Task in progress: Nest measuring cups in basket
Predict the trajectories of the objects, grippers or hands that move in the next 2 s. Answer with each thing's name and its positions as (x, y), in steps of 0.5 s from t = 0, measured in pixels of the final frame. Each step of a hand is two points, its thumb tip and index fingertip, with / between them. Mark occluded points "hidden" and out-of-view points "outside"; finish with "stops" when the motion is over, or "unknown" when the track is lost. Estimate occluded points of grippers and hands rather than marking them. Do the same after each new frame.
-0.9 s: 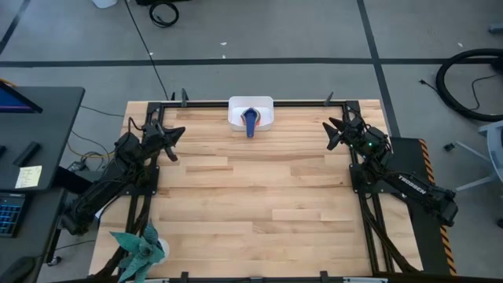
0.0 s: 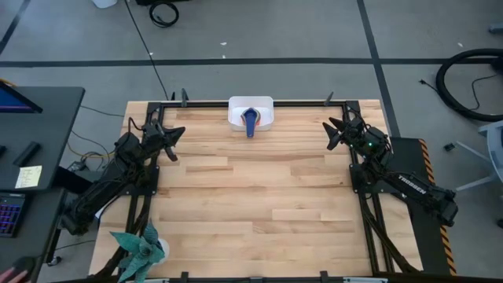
hand: (1, 275)/(14, 267) (1, 267)/(20, 256) (8, 263)/(27, 255) stops

